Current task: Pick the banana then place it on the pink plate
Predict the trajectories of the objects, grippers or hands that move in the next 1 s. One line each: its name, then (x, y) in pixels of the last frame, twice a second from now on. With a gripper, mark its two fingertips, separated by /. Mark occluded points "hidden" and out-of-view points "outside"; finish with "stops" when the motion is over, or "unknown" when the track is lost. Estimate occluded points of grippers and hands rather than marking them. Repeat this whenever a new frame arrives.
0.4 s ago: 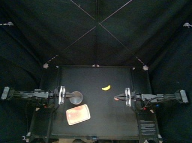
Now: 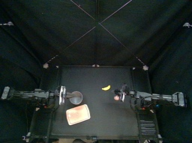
right gripper: (110, 91)/(110, 90) (110, 91)/(110, 84) (107, 92)/(105, 84)

